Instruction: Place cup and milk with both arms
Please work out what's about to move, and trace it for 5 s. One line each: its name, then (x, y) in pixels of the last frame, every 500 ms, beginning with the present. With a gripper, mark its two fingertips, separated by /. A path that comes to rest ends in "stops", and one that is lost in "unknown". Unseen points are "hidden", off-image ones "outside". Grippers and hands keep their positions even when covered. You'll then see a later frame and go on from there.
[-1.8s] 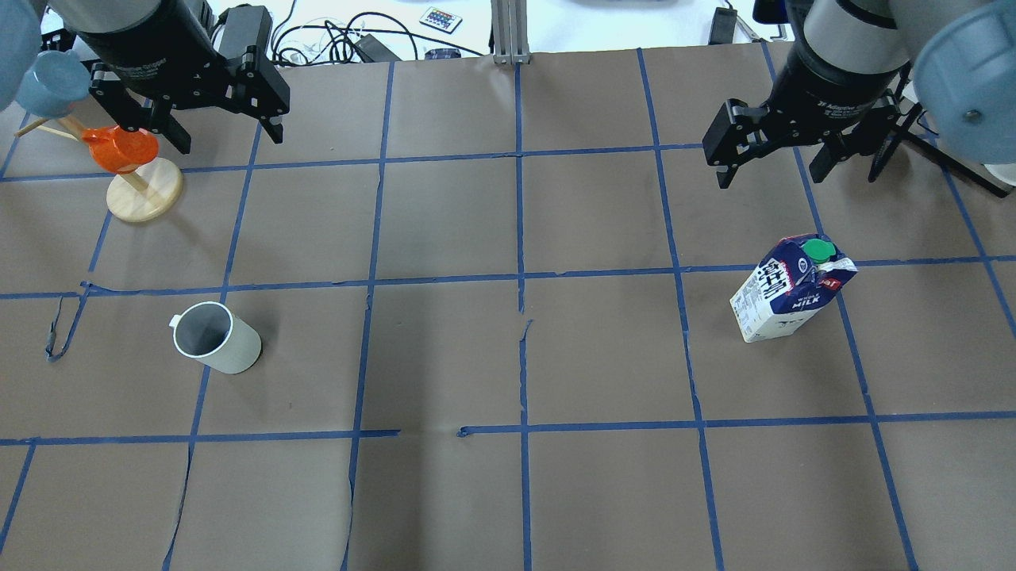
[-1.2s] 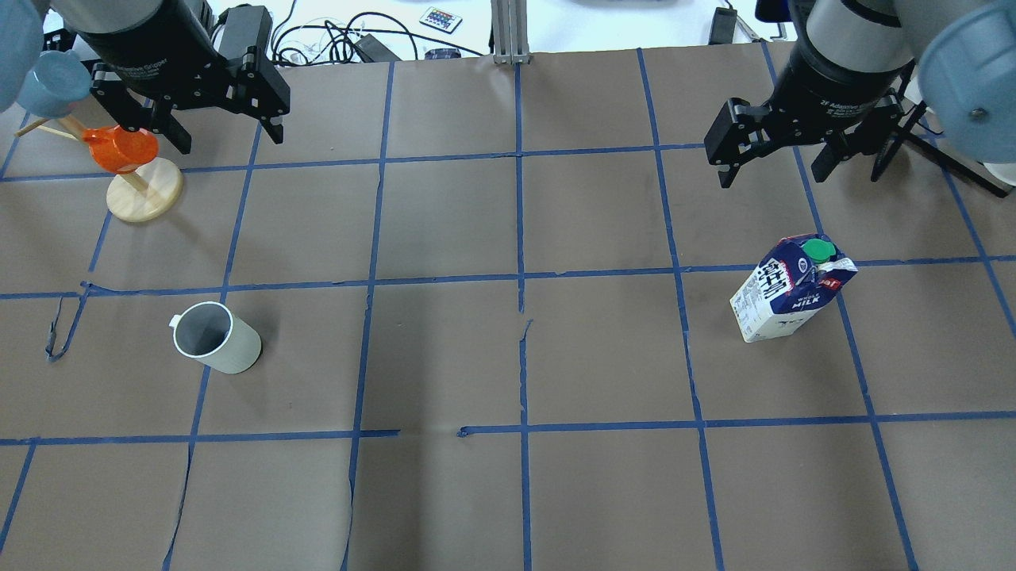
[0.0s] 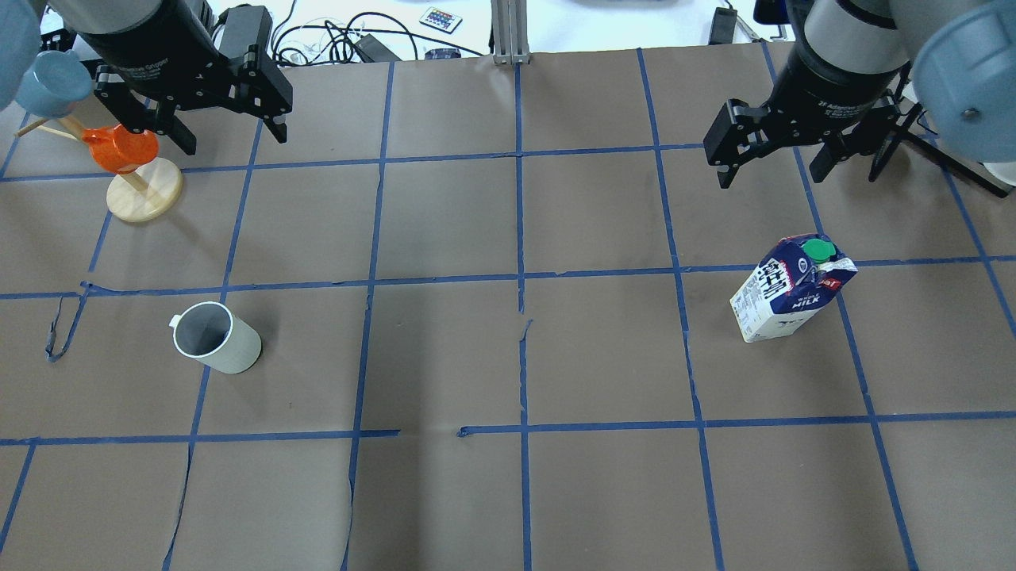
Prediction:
robot's left gripper: (197, 148)/(280, 136) (200, 149)/(283, 136) (200, 151)/(283, 138) (203, 153)/(285, 140) (211, 178)/(292, 166) (231, 243)/(305, 231) (249, 295)/(313, 284) (233, 307)/(297, 299) (201, 322)/(264, 318) (215, 336)/(263, 333) (238, 335)/(241, 335)

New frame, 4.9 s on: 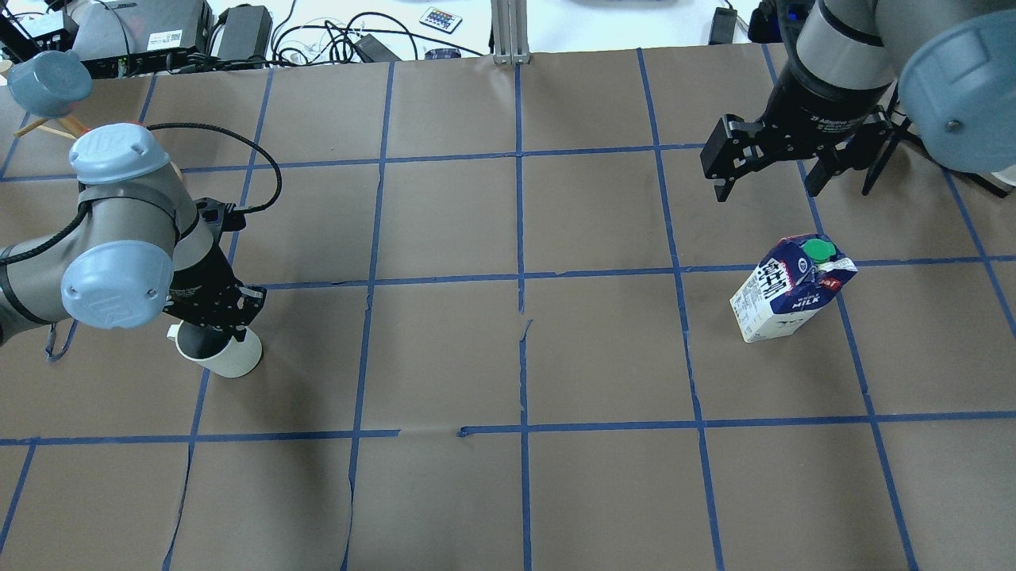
white mug: (218, 344) (218, 337) (244, 316) (304, 300) (379, 281) (454, 262) (503, 272) (515, 286) stops
robot's left gripper: (235, 336)/(245, 335) (237, 332)/(240, 332) (264, 301)/(267, 300) (327, 288)/(330, 288) (408, 258)/(410, 256) (475, 232)/(477, 230) (526, 243)/(527, 241) (534, 260)/(536, 258) (531, 268)/(540, 258) (517, 264)/(547, 227) (471, 220)/(511, 174)
robot's right gripper: (723, 193)/(806, 189) (722, 194)/(805, 190) (723, 193)/(806, 189) (723, 193)/(806, 189) (722, 195)/(805, 191) (723, 195)/(806, 191) (723, 194)/(806, 190) (771, 185)/(854, 181) (828, 178)/(905, 173) (802, 217)/(872, 212) (789, 234)/(857, 228)

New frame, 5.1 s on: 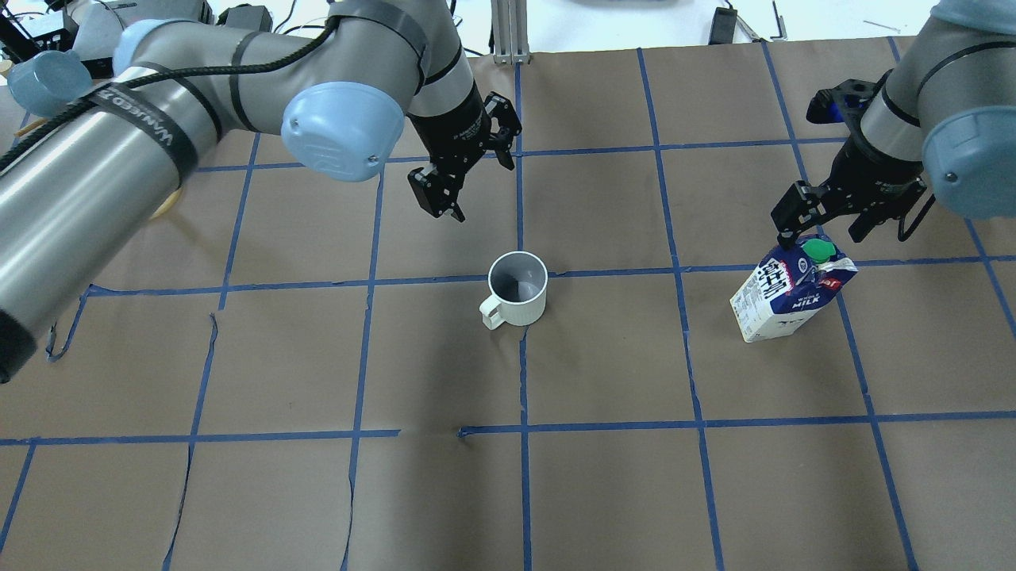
blue and white milk carton: (789, 289) (789, 289) (789, 283) (788, 276) (781, 266) (717, 234) (628, 215) (595, 227) (585, 236) stops
robot's left gripper: (460, 215)/(504, 167) (389, 194)/(450, 150) (291, 170)/(367, 150) (241, 162)/(319, 152) (224, 169)/(305, 162) stops
robot's right gripper: (786, 242)/(852, 236) (783, 254)/(848, 247) (782, 266)/(842, 259) (797, 265)/(821, 262) (789, 240)/(812, 239) (720, 206)/(743, 207) (623, 188)/(645, 190) (587, 205)/(608, 206) (577, 216)/(598, 217) (567, 218)/(597, 220) (558, 194)/(621, 199)

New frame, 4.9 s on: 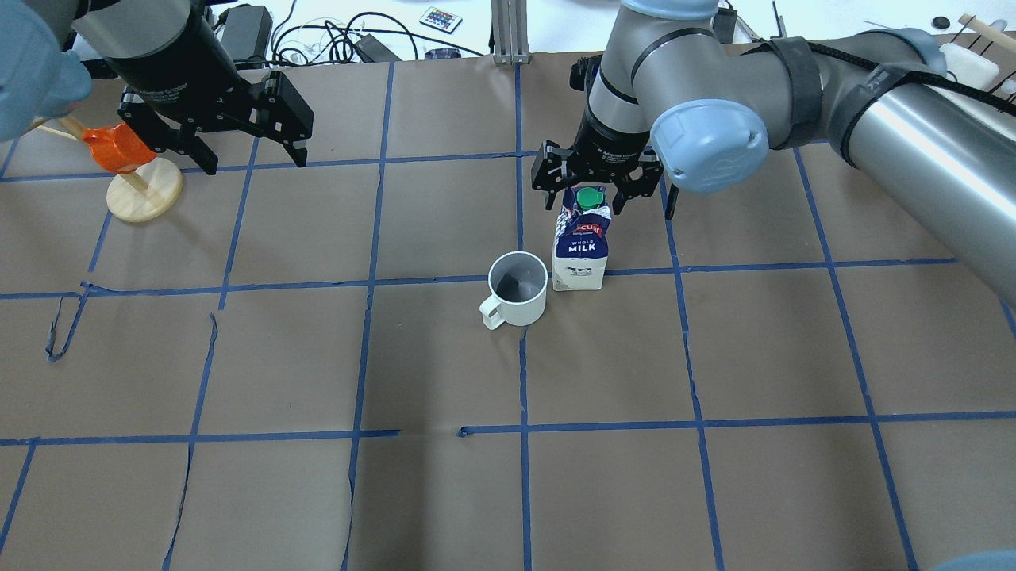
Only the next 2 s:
robot's right gripper: (554, 203)/(615, 208) (587, 165)/(655, 172) (651, 146)/(726, 150) (670, 168)/(749, 167) (691, 169)/(773, 166)

